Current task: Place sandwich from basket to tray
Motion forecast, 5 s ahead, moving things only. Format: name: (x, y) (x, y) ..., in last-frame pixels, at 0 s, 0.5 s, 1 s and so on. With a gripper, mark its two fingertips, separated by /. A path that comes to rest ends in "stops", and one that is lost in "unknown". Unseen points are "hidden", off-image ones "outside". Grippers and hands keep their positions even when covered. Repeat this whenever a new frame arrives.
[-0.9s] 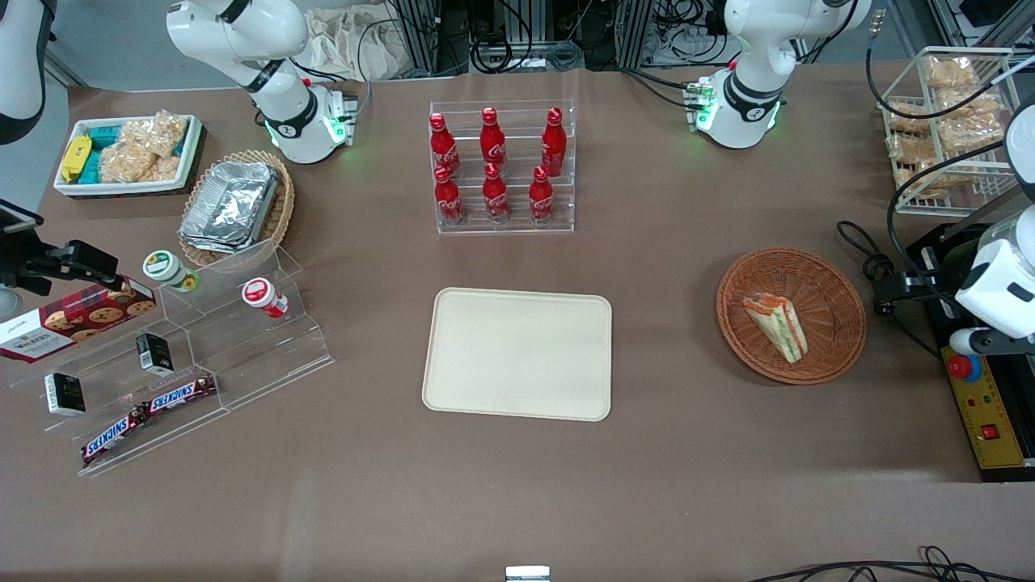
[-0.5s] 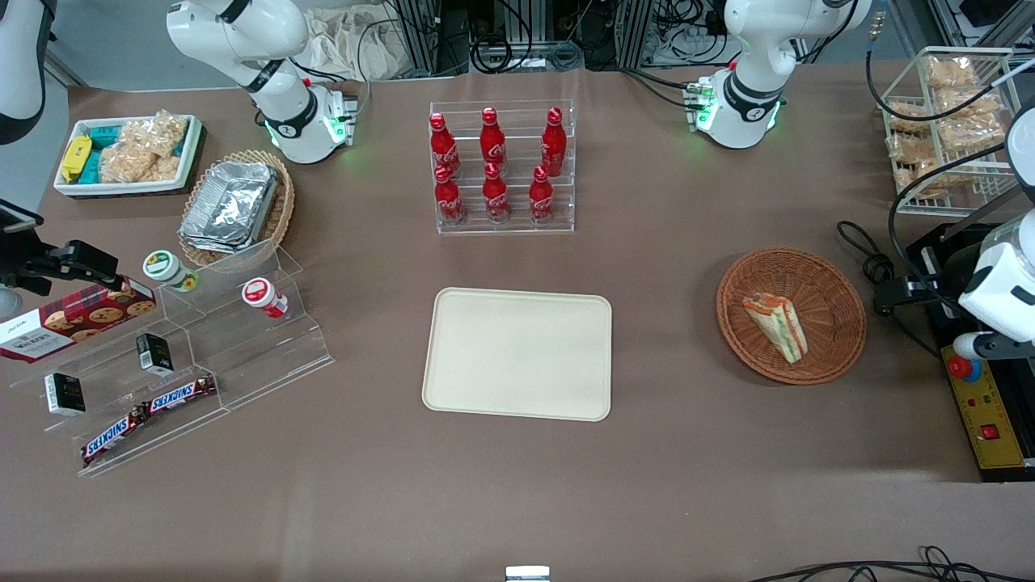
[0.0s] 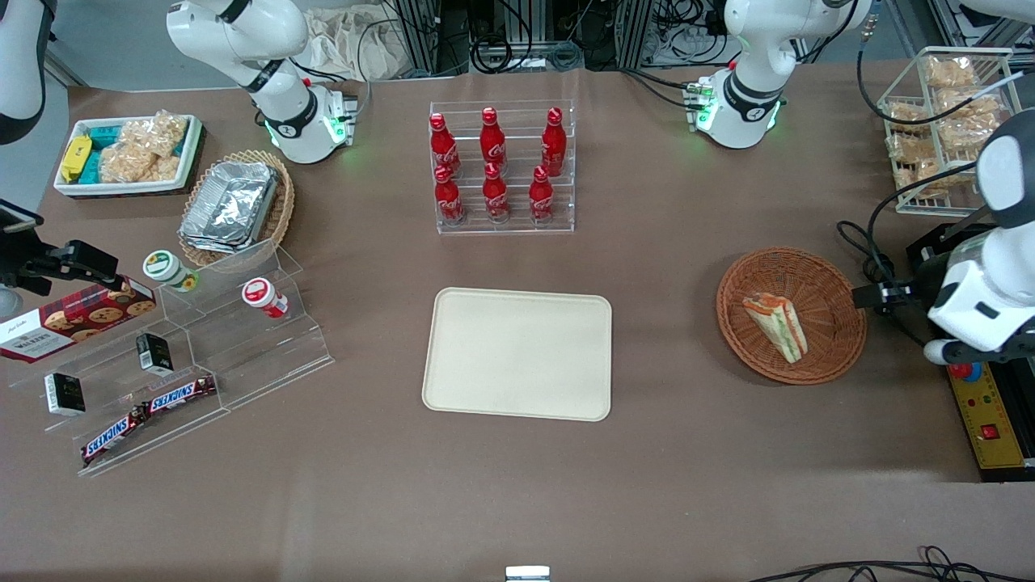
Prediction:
wrapped triangular sandwich: (776, 325) (776, 325) (776, 325) (776, 325) (776, 325) (776, 325) (776, 325) (776, 325) (777, 325) (795, 310) (776, 300)
gripper: (859, 309)/(918, 301) (819, 308)/(867, 294) (793, 314)/(831, 293) (790, 328)/(825, 304) (785, 336)/(818, 311) (790, 340)/(822, 315) (791, 341)/(823, 314) (780, 341)/(810, 315) (776, 338)/(793, 324) (799, 317)/(806, 312) (802, 305)/(809, 301)

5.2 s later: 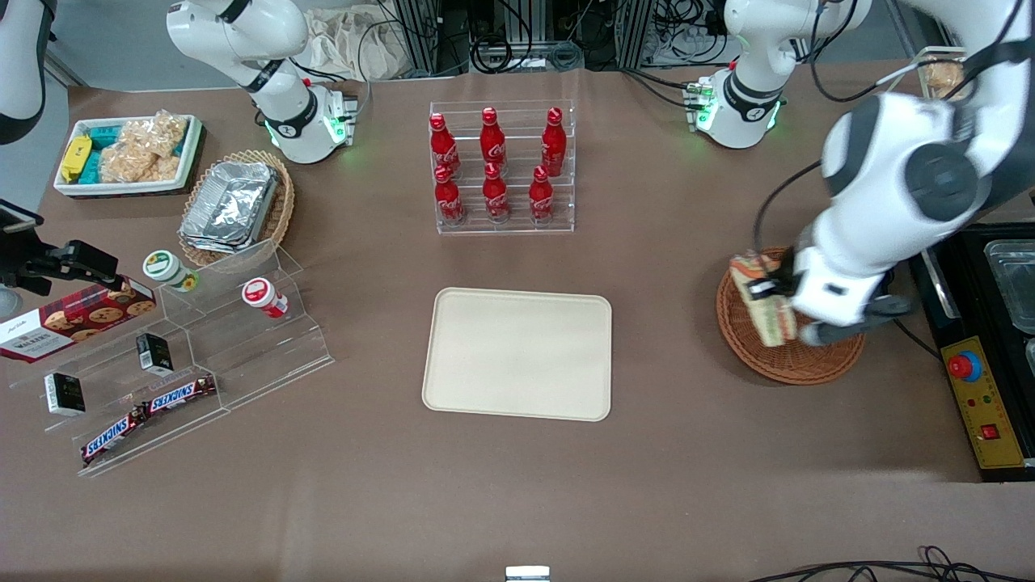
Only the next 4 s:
wrapped triangular sandwich: (762, 299) (674, 323) (629, 343) (606, 353) (590, 359) stops
gripper: (762, 303)/(770, 300) (663, 327)/(671, 326) (609, 345)/(617, 345) (590, 355)/(597, 356) (585, 359)/(594, 360) (583, 355)/(623, 357) (650, 334)/(703, 335) (752, 316)/(811, 322) (847, 309)/(911, 306)

